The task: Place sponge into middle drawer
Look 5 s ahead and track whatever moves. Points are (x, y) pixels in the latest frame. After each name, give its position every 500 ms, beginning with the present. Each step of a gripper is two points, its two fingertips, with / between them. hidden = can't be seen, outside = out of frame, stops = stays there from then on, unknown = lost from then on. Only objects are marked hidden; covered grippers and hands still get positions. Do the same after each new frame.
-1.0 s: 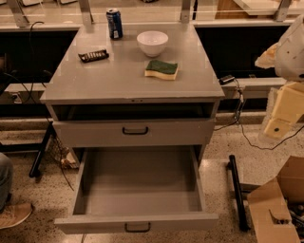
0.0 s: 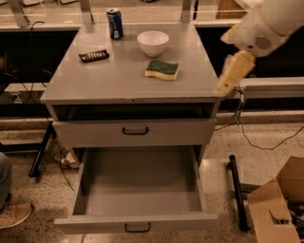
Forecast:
green and yellow sponge: (161, 70) (161, 70) (161, 70) (161, 70) (160, 71) (160, 61) (163, 61) (166, 66) (169, 70) (169, 81) (163, 111)
robot gripper: (219, 93)/(223, 39) (194, 87)/(201, 44) (169, 80)/(179, 48) (160, 83)/(169, 55) (155, 81)/(161, 65) (158, 69)/(162, 56) (161, 69)/(165, 56) (164, 74)/(168, 60) (167, 78)/(171, 64) (166, 90)/(171, 75) (161, 119)/(165, 105)

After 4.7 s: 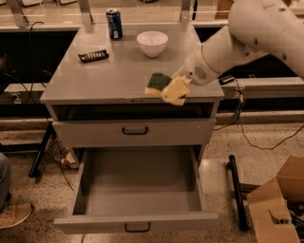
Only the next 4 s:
green and yellow sponge: (166, 89) (161, 122) (160, 132) (155, 163) (150, 182) (149, 186) (149, 189) (150, 192) (151, 194)
robot gripper: (163, 98)/(168, 83) (159, 130)/(163, 116) (158, 140)/(162, 127) (153, 170)/(157, 158) (147, 188)/(152, 178) (145, 192)/(150, 182) (142, 194)/(148, 183) (139, 195)/(146, 182) (135, 196)/(143, 182)

